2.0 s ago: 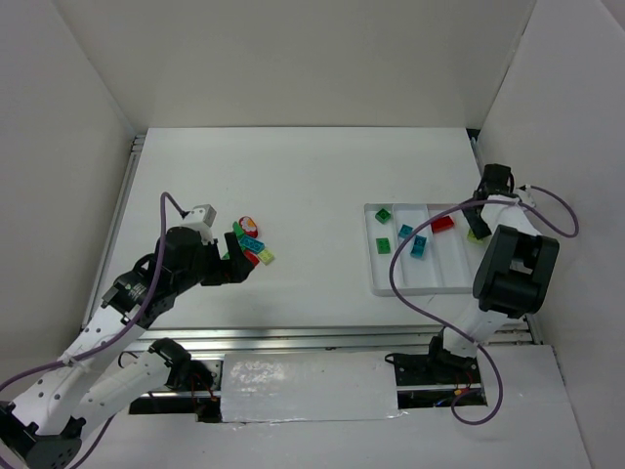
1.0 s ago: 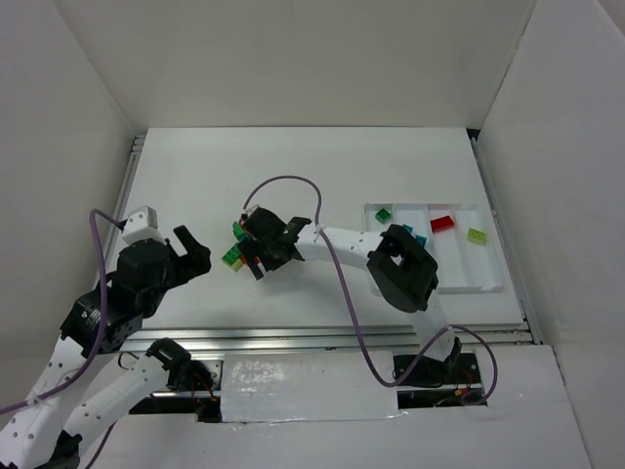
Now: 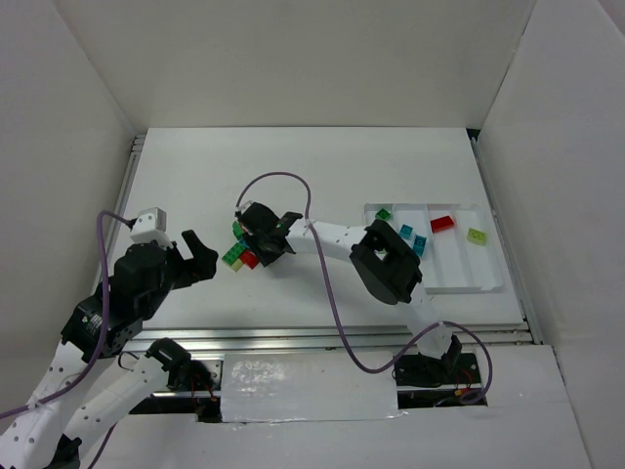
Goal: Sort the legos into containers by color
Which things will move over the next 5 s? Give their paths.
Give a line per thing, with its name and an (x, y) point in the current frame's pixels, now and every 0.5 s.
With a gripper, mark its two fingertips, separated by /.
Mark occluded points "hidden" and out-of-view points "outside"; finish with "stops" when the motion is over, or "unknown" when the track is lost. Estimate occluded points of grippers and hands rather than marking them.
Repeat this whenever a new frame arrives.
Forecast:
red rectangular brick: (249, 259) (249, 259) (249, 259) (249, 259) (249, 259) (249, 259) (249, 259) hidden hidden (251, 257) (337, 221)
robot's left gripper: (181, 259)/(215, 252) (184, 260)/(218, 253) (189, 261)/(223, 255) (194, 260)/(228, 255) (195, 259)/(228, 257) (190, 260)/(223, 254) (167, 270)/(200, 255) (172, 267)/(205, 253) stops
robot's right gripper: (265, 261)/(273, 254) (341, 213)/(352, 213) (460, 232)/(467, 241) (472, 240)/(478, 250) (466, 235)/(480, 259) (406, 209)/(432, 228) (251, 267)/(273, 251) (244, 265)/(259, 252) (247, 266)/(257, 257) (255, 272)/(262, 265) (288, 256)/(298, 250)

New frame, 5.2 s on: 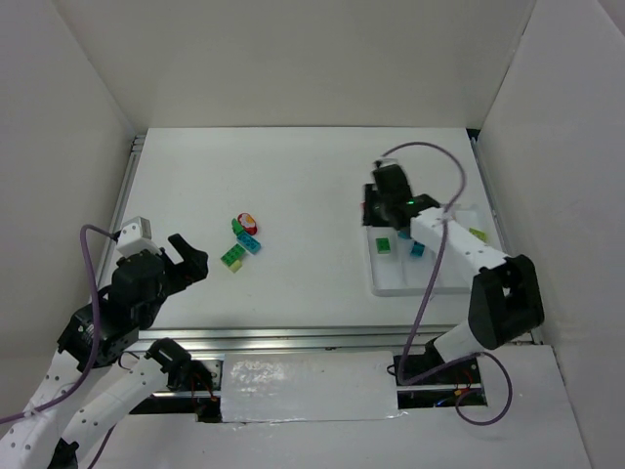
red rectangular brick: (368, 208) (431, 226) (442, 239) (443, 241) hidden (443, 241) stops
long teal brick: (249, 242) (249, 242) (249, 242) (249, 242) (249, 242) (249, 242) (249, 242) hidden hidden (405, 226) (410, 221)
robot's right gripper: (362, 220)/(373, 220) (434, 229)/(443, 237) (441, 238)/(449, 246) (426, 224)/(445, 239) (275, 231)/(298, 221) (251, 247)/(270, 234) (248, 249)/(266, 237) (251, 250)/(260, 243) (286, 255)/(296, 249) (397, 224)/(407, 227) (406, 221)/(418, 226)

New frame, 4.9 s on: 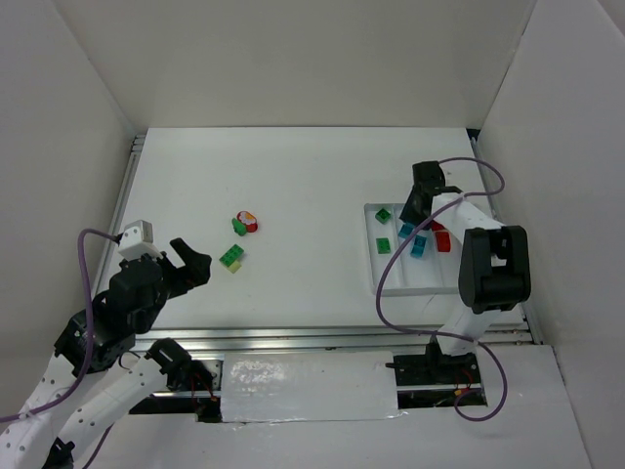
long green brick: (231, 255) (231, 255) (231, 255) (231, 255) (233, 256) (256, 272) (282, 270) (293, 262) (289, 265) hidden (262, 254)
small lime brick: (233, 266) (233, 266) (233, 266) (233, 266) (236, 267) (262, 281) (287, 276) (299, 266) hidden hidden hidden
robot's left gripper: (176, 267)/(208, 256) (176, 267)/(208, 256) (173, 267)/(206, 255) (171, 267)/(203, 255) (170, 268)/(202, 255) (168, 268)/(200, 255) (192, 266)/(223, 259) (270, 276)/(287, 283) (281, 270)/(292, 274) (276, 267)/(284, 270) (260, 262)/(270, 267)
robot's right gripper: (406, 221)/(417, 226) (404, 219)/(423, 228) (302, 231)/(333, 229) (221, 247)/(254, 249) (223, 252)/(252, 255) (249, 263)/(260, 264) (275, 259)/(287, 260) (287, 240)/(297, 240) (273, 247)/(283, 246) (258, 247)/(284, 243) (263, 257)/(287, 252)

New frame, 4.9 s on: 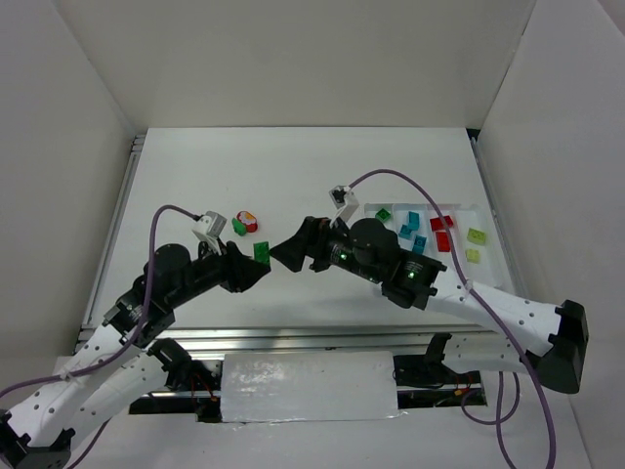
long green brick: (262, 254) (263, 256) (266, 257) hidden (273, 268) (286, 270) (281, 285) (279, 288) (295, 272) (358, 246) (379, 231)
small lime brick: hidden hidden hidden hidden (267, 270) (279, 274) (274, 287) (271, 290) (267, 291) (259, 279) (256, 272)
robot's left gripper: (259, 262)/(270, 266) (262, 264)/(272, 269) (263, 263)/(272, 269) (263, 266)/(273, 272) (256, 266)/(275, 276) (266, 275)/(276, 300) (273, 279)/(279, 303) (275, 282)/(278, 298) (271, 291)/(271, 311) (255, 267)/(267, 278) (254, 268)/(267, 278)
robot's right gripper: (271, 250)/(294, 246) (248, 262)/(274, 259) (274, 248)/(299, 249) (254, 253)/(277, 253) (254, 254)/(266, 253) (274, 261)/(279, 256) (272, 287)/(270, 278) (265, 282)/(264, 273) (282, 292)/(279, 282) (371, 219)/(381, 222) (379, 224)/(391, 227)

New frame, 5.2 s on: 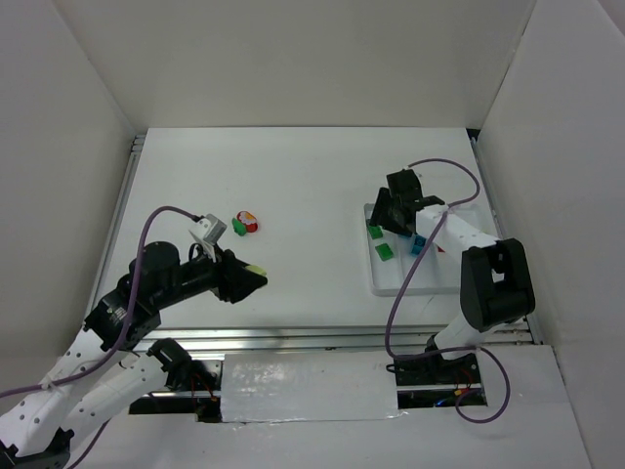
small lime brick: (256, 272) (266, 275) (277, 279) (268, 283) (277, 283) (285, 277) (348, 228) (469, 217) (470, 215) (466, 216) (463, 216)
robot's left gripper: (254, 268)/(267, 278) (265, 264)/(275, 274) (280, 272)/(282, 285) (273, 271)/(277, 291) (280, 272)/(284, 294) (280, 271)/(284, 294) (251, 236)/(275, 253) (223, 254)/(256, 258) (231, 263)/(261, 269) (231, 264)/(261, 270) (212, 263)/(245, 256)
robot's right gripper: (374, 224)/(395, 231) (316, 245)/(332, 237) (292, 282)/(296, 269) (284, 265)/(294, 274) (276, 272)/(287, 283) (266, 282)/(271, 289) (333, 220)/(339, 227) (473, 215)/(478, 226) (476, 207)/(481, 216) (471, 206)/(480, 221) (435, 180)/(455, 204)

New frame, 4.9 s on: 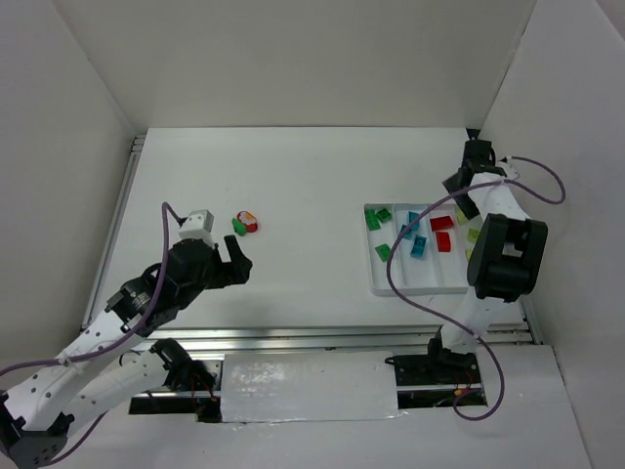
red rounded brick with flower print: (247, 222) (247, 222) (247, 222) (247, 222) (264, 231) (286, 241) (305, 248) (308, 245) (330, 239) (330, 245) (322, 256)
green leaf-shaped brick: (238, 227) (238, 227) (238, 227) (238, 227) (254, 236) (276, 246) (294, 253) hidden (316, 244) (314, 249) (305, 259)
robot's left gripper: (217, 265)/(250, 261) (213, 239)/(243, 224) (232, 236)/(255, 218) (231, 233)/(253, 215) (235, 238)/(252, 224) (287, 253)/(304, 236) (297, 259)/(313, 241) (296, 257)/(316, 235) (274, 236)/(296, 227) (307, 251)/(317, 270) (317, 262)/(320, 272)
robot's right gripper: (452, 193)/(467, 214) (386, 196)/(414, 211) (357, 239)/(385, 244) (356, 247)/(383, 251) (340, 260)/(364, 262) (304, 267)/(325, 265) (299, 251)/(320, 250) (299, 247)/(308, 245) (333, 236)/(339, 236) (324, 260)/(325, 254) (323, 264)/(322, 255)

